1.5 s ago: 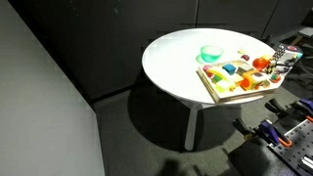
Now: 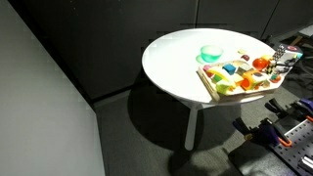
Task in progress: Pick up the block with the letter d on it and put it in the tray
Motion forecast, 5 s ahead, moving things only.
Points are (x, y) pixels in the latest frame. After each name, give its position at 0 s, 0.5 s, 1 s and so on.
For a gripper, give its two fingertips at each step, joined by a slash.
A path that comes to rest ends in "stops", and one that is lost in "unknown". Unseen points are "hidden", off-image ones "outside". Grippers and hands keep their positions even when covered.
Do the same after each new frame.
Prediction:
gripper: outside outside outside/(296, 2) outside/(294, 6) outside/(289, 11) outside/(289, 13) outside/(292, 24) outside/(298, 28) outside/(293, 34) (308, 38)/(285, 40) (310, 41)/(287, 43)

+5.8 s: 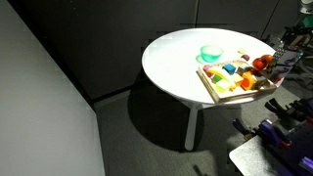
black and white patterned soft block: (287, 55) (287, 55) (287, 55) (287, 55) (284, 57) (279, 56) (272, 53) (264, 50) (255, 51) (249, 54) (243, 58)
gripper: (305, 46)/(283, 48) (303, 47)/(282, 49) (303, 49)/(282, 51) (303, 51)/(282, 53) (294, 52)/(283, 53) (285, 52)/(279, 53) (280, 49)/(275, 50) (268, 48)/(264, 49) (259, 48)/(256, 49) (254, 50)/(250, 52) (246, 54)/(243, 55)

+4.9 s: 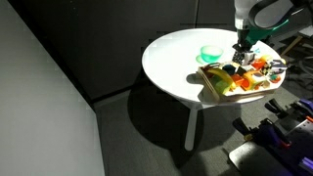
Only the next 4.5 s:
black and white patterned soft block: (244, 56) (240, 62) (238, 66) stops
gripper: (248, 53)/(245, 54) (244, 58)/(241, 60) (246, 60)/(238, 65) (250, 57)/(235, 66) (249, 56)/(234, 65) (251, 54)/(235, 61) (261, 51)/(242, 57) (278, 45)/(256, 53) (287, 33)/(266, 42) (292, 24)/(273, 33)

